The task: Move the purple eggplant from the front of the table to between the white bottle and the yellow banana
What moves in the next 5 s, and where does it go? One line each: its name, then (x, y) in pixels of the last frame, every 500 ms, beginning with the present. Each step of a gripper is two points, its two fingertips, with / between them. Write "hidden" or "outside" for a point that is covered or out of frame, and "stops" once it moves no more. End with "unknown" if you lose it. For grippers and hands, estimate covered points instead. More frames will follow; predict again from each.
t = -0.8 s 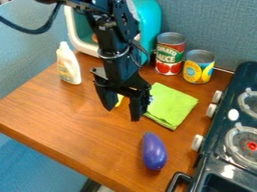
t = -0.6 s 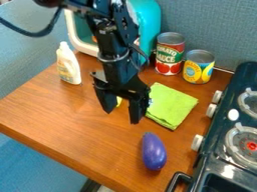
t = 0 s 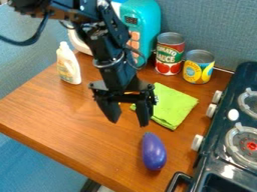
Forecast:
purple eggplant: (154, 152) (154, 152) (154, 152) (151, 152) (147, 145) (114, 112) (82, 81) (84, 86) (83, 88) (83, 87) (86, 86)
black robot gripper: (115, 122)/(143, 126) (121, 135)/(153, 139) (131, 145)/(163, 150) (134, 160)/(164, 165) (131, 156)/(160, 164) (102, 123)/(127, 130) (74, 91)/(93, 97) (75, 94)/(94, 100) (75, 97)/(93, 100) (75, 97)/(93, 99) (78, 96)/(96, 97)

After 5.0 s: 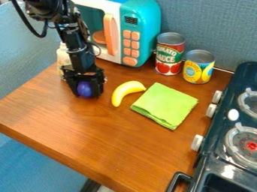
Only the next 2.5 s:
black robot gripper: (78, 96)/(96, 97) (73, 97)/(91, 98) (58, 88)/(79, 93) (30, 72)/(52, 79) (25, 74)/(47, 82) (21, 75)/(42, 84)

